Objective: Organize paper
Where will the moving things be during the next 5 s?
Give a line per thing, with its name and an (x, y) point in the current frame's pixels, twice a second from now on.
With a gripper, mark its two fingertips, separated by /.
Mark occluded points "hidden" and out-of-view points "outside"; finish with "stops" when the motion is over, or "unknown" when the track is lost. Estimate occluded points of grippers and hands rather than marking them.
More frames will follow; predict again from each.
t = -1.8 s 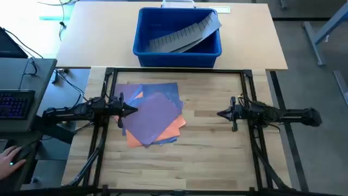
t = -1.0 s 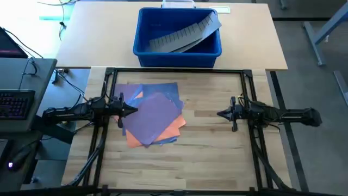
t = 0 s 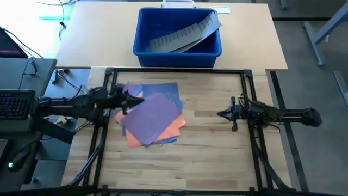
purple paper sheet: (152, 119) (152, 119) (152, 119) (152, 119) (153, 119) (154, 119) (158, 120) (164, 120) (170, 120) (175, 117) (180, 127)
orange paper sheet: (152, 119) (152, 119) (152, 119) (152, 119) (152, 119) (152, 119) (155, 120) (160, 121) (166, 121) stops
blue paper sheet: (154, 120) (154, 120) (154, 120) (154, 120) (154, 120) (154, 120) (156, 120) (161, 119) (167, 119) stops
orange paper sheet: (148, 116) (148, 116) (148, 116) (148, 116) (148, 116) (148, 116) (150, 117) (155, 118) (161, 118) stops
blue paper sheet: (160, 105) (160, 105) (160, 105) (160, 105) (160, 105) (160, 105) (161, 105) (164, 106) (169, 105) (173, 105) (173, 105)
purple paper sheet: (140, 102) (140, 102) (140, 102) (140, 102) (140, 102) (140, 102) (141, 102) (144, 103) (150, 103) (153, 102) (153, 101)
left gripper: (145, 101)/(145, 100) (141, 107)/(143, 104) (134, 112)/(139, 108) (128, 115)/(135, 109) (129, 115)/(135, 110) (130, 116)/(136, 111) (135, 118)/(139, 113) (140, 120)/(144, 115) (146, 120)/(149, 117) (155, 114)/(157, 113) (147, 117)/(150, 113)

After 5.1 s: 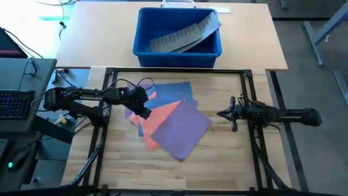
purple paper sheet: (182, 130) (182, 130) (183, 130) (190, 129) (191, 127) (186, 125) (183, 126) (182, 126) (182, 126) (182, 125) (175, 126)
orange paper sheet: (169, 121) (169, 121) (170, 122) (176, 122) (178, 120) (172, 119) (172, 119) (171, 119) (172, 119) (172, 119) (167, 118)
blue paper sheet: (169, 118) (169, 118) (169, 118) (175, 118) (176, 116) (171, 115) (170, 115) (170, 115) (171, 115) (172, 115) (167, 114)
orange paper sheet: (164, 117) (164, 117) (164, 117) (169, 118) (171, 116) (166, 114) (166, 114) (165, 114) (166, 114) (167, 113) (164, 112)
left gripper: (145, 118)/(148, 114) (150, 123)/(154, 118) (155, 128)/(159, 123) (164, 132)/(167, 127) (166, 130)/(168, 126) (161, 128)/(164, 125) (158, 127)/(162, 123) (156, 126)/(160, 122) (158, 125)/(162, 120) (159, 125)/(163, 120) (154, 124)/(158, 120)

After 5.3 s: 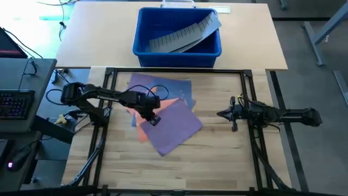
purple paper sheet: (171, 126) (171, 126) (171, 126) (172, 126) (172, 126) (173, 126) (174, 126) (176, 127) (178, 127) (184, 114) (203, 103)
left gripper: (152, 124)/(156, 120) (151, 124)/(155, 120) (150, 125)/(154, 121) (150, 124)/(154, 120) (146, 126)/(152, 121) (143, 126)/(150, 121) (143, 126)/(149, 120) (145, 128)/(150, 122) (153, 124)/(156, 121) (173, 102)/(174, 101) (190, 118)/(191, 117)

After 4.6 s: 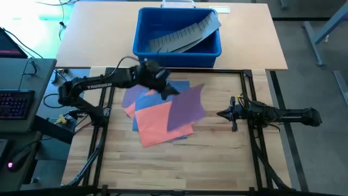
purple paper sheet: (186, 108) (207, 101) (197, 102) (200, 102) (203, 100) (209, 93) (210, 96) (215, 114) (217, 129) (217, 142) (216, 152)
left gripper: (179, 94)/(180, 93) (192, 124)/(194, 123) (188, 120)/(189, 119) (186, 121)/(187, 120) (186, 120)/(188, 119) (194, 111)/(196, 110) (197, 110)/(198, 109) (196, 120)/(197, 119) (195, 133)/(196, 132) (194, 146)/(195, 145) (193, 157)/(194, 156)

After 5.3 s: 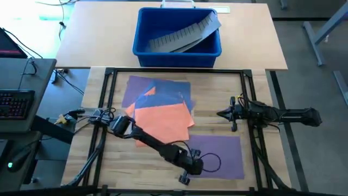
left gripper: (192, 163)/(193, 161) (192, 163)/(193, 161) (192, 163)/(193, 162) (192, 163)/(193, 162) (191, 164)/(193, 161) (191, 165)/(192, 160) (188, 166)/(190, 157) (177, 169)/(182, 160) (160, 155)/(166, 148) (147, 141)/(152, 133) (137, 134)/(141, 127)

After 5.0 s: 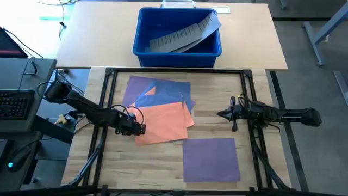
orange paper sheet: (160, 124) (162, 122) (164, 124) (164, 128) (142, 148) (140, 164) stops
left gripper: (137, 134)/(141, 127) (140, 132)/(142, 128) (141, 135)/(142, 133) (140, 142)/(141, 140) (119, 161)/(120, 160) (114, 171)/(117, 170) (140, 166)/(144, 163) (166, 160)/(171, 156) (192, 154)/(198, 149) (188, 159)/(195, 153) (184, 165)/(191, 156)

